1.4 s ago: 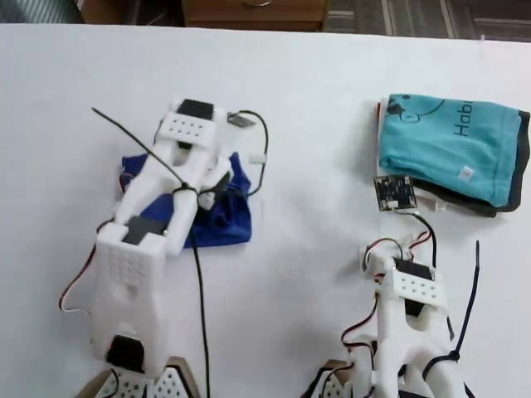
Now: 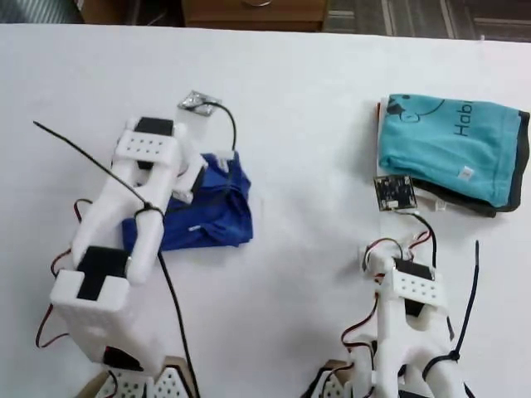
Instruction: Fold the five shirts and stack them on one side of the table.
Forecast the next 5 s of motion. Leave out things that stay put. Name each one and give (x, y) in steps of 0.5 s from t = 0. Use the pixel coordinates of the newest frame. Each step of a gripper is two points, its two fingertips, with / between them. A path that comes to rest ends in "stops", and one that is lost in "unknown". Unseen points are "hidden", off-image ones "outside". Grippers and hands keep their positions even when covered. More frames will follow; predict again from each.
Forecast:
left gripper: (177, 211)/(172, 209) (192, 189)/(187, 187) (208, 167)/(203, 165) (220, 154)/(214, 152) (223, 172)/(217, 170) (239, 164)/(233, 162) (223, 156)/(217, 154) (196, 211)/(191, 208) (194, 242)/(188, 239) (200, 244)/(194, 242) (204, 245)/(198, 243)

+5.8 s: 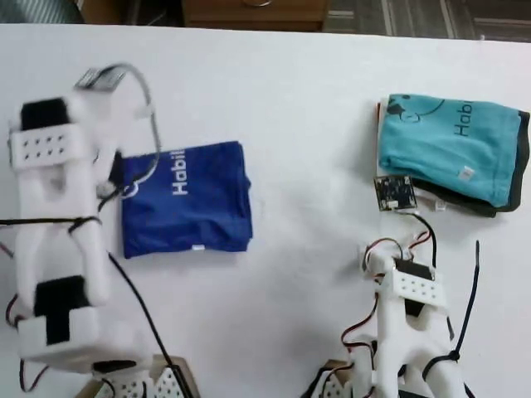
blue printed T-shirt: (186, 200) (186, 200) (186, 200) (186, 200) (186, 200) (186, 200) (187, 200) (257, 169) (341, 138) (409, 111) (444, 118)
left gripper: (105, 201)/(99, 201) (91, 257)/(85, 258) (93, 266)/(86, 267) (95, 275)/(88, 276) (96, 282)/(90, 284) stops
right gripper: (376, 271)/(382, 272) (370, 259)/(379, 259) (318, 235)/(333, 230) (266, 211)/(287, 202) (225, 192)/(250, 180) (232, 192)/(247, 185) (238, 192)/(244, 189) (299, 154)/(305, 152) (374, 133)/(381, 130) (449, 117)/(457, 115) (494, 126)/(501, 125)

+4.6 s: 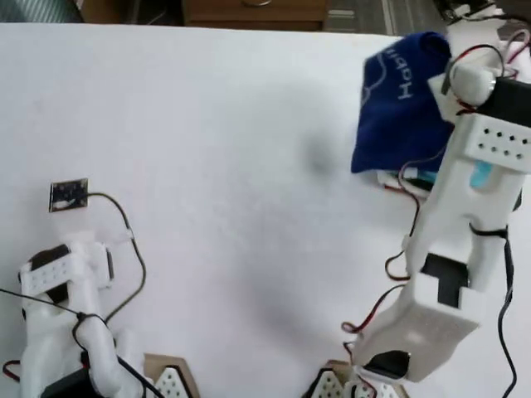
blue printed T-shirt: (421, 106) (450, 121) (459, 132) (459, 138) (457, 142) (457, 145) (458, 146) (458, 146) (460, 146) (465, 147) (465, 146)
right gripper: (464, 114)/(471, 112) (502, 129)/(509, 128) (502, 145)/(509, 143) (470, 152)/(482, 149) (430, 158)/(448, 152) (414, 161)/(436, 153) (448, 151)/(469, 143) (473, 146)/(495, 141) (467, 172)/(487, 168) (464, 181)/(485, 177) (428, 207)/(451, 203)

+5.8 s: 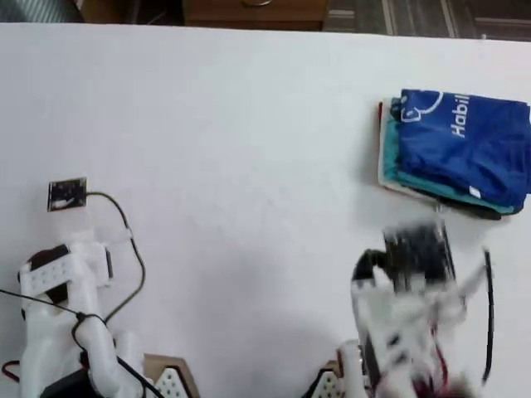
left gripper: (96, 282)/(90, 284) (96, 282)/(90, 284) (114, 274)/(107, 275) (127, 271)/(121, 272) (138, 268)/(131, 268) (139, 262)/(132, 261) (141, 274)/(134, 273) (142, 275)/(136, 275) stops
right gripper: (371, 250)/(398, 245) (384, 219)/(410, 216) (367, 247)/(382, 247) (359, 271)/(370, 271) (358, 276)/(368, 275) (358, 276)/(368, 275) (359, 276)/(369, 275) (360, 276)/(370, 276) (357, 275)/(367, 276) (353, 275)/(363, 274) (353, 275)/(363, 274)

